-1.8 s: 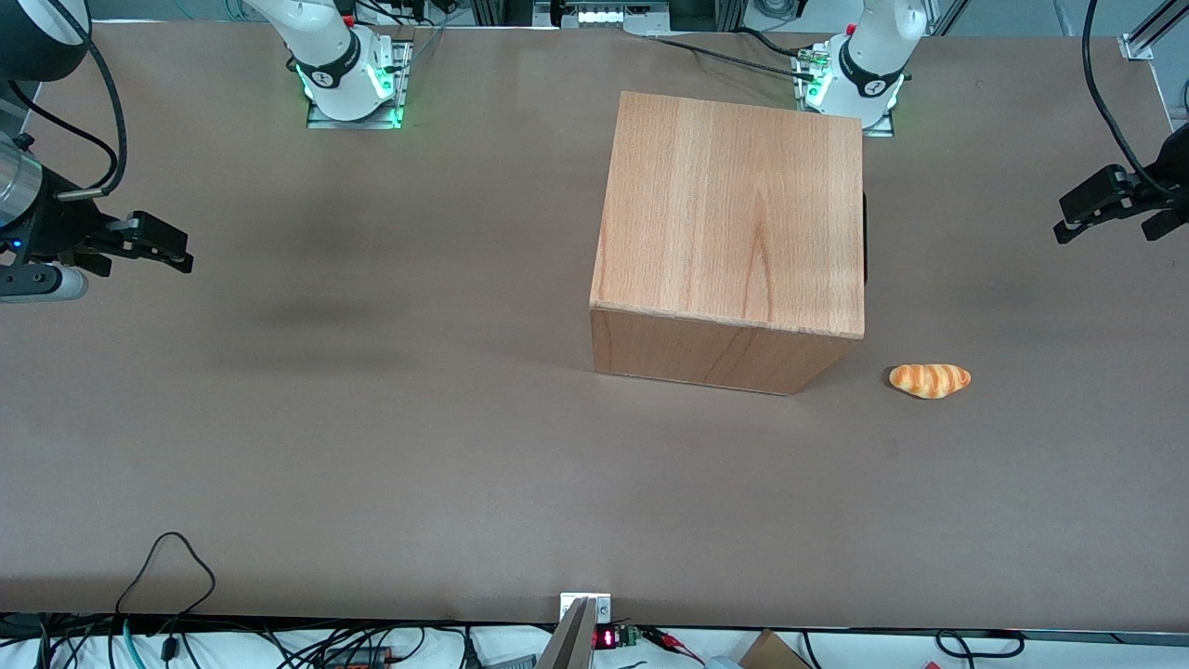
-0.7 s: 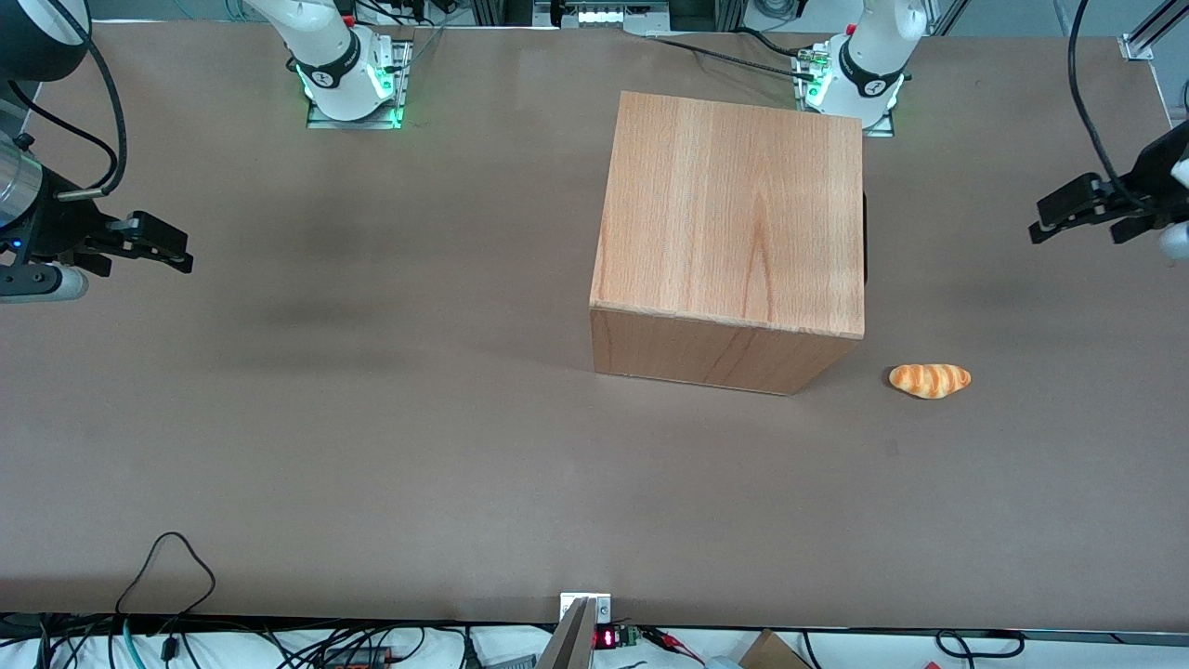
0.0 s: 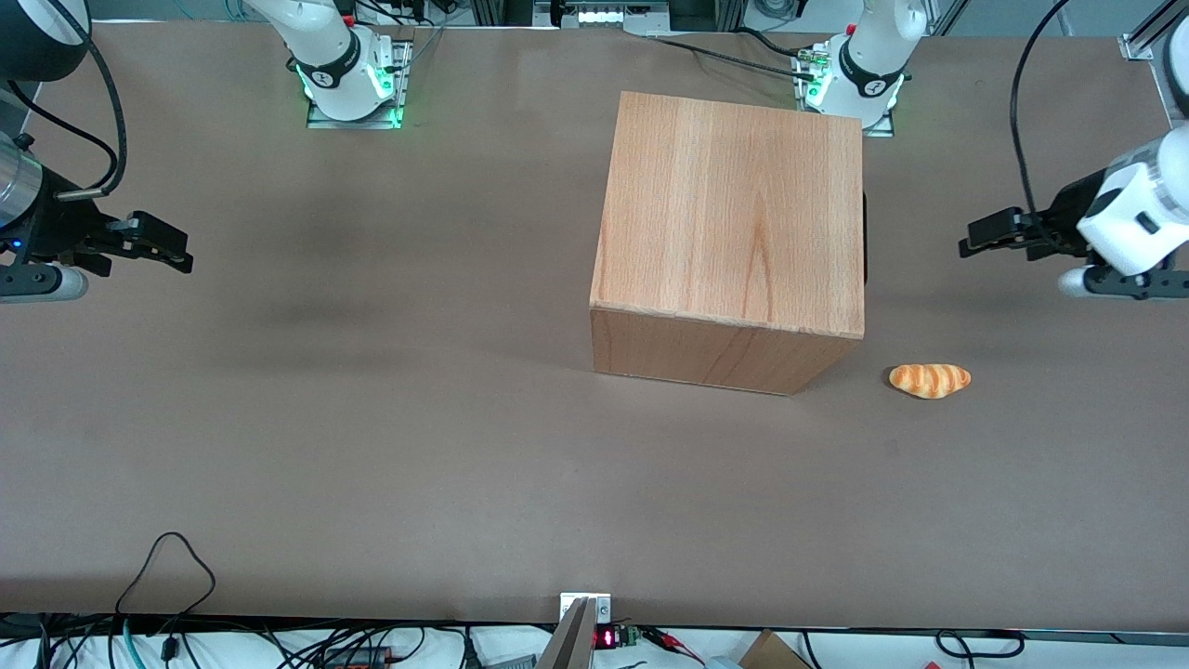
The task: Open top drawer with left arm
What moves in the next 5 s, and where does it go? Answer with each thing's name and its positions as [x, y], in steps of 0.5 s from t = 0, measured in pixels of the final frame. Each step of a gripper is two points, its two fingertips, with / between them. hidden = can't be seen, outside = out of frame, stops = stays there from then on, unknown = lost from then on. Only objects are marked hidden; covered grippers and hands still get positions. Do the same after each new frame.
wooden top drawer with black handle: [769, 251] [769, 251] [769, 251] [769, 251] [769, 251] [769, 251] [769, 251] [775, 251] [804, 254] [839, 257] [875, 260]
right gripper: [960, 251]/[970, 230] [908, 259]/[915, 241] [878, 260]/[884, 243] [871, 261]/[876, 245] [865, 261]/[870, 246] [860, 262]/[864, 247] [859, 267]/[862, 252] [863, 271]/[866, 257] [892, 274]/[896, 263] [928, 277]/[932, 268] [967, 281]/[970, 274]

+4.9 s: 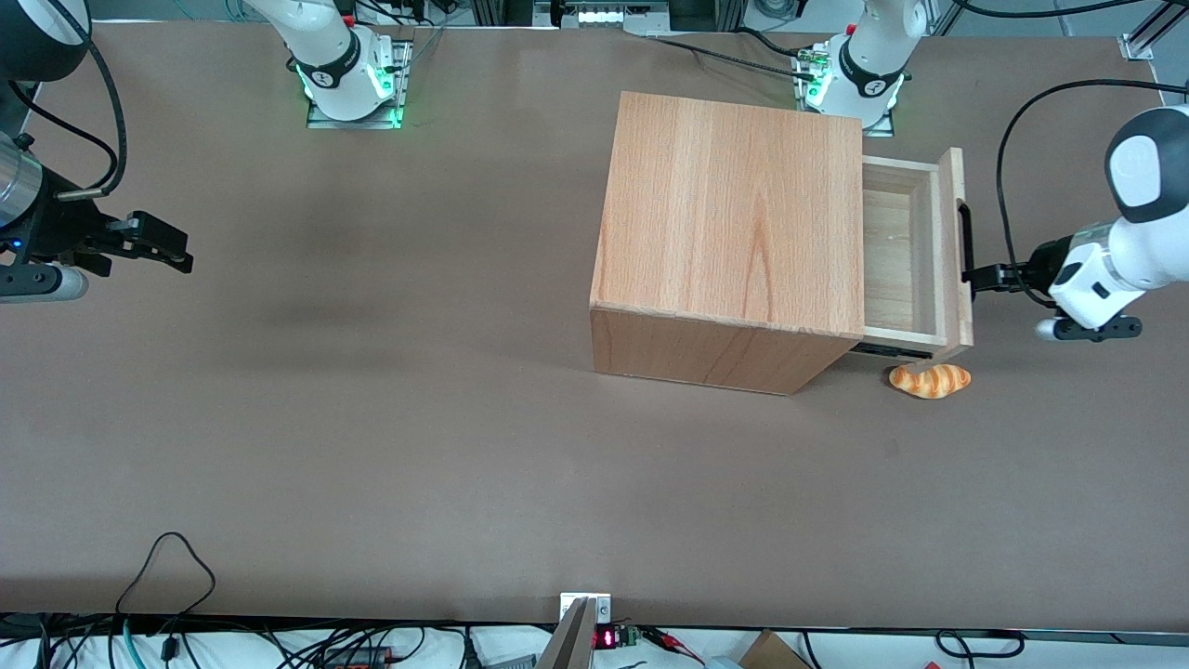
wooden top drawer with black handle: [871, 260] [900, 263] [930, 265] [945, 266] stops
right gripper: [962, 281]/[966, 273] [995, 287]/[998, 279] [1027, 293]/[1029, 284] [1047, 298]/[1049, 289] [1069, 303]/[1070, 294] [1096, 303]/[1096, 293] [1100, 296]/[1102, 281] [1063, 282]/[1072, 255] [1064, 244]/[1072, 212] [1059, 228]/[1066, 197] [1052, 216]/[1059, 184]

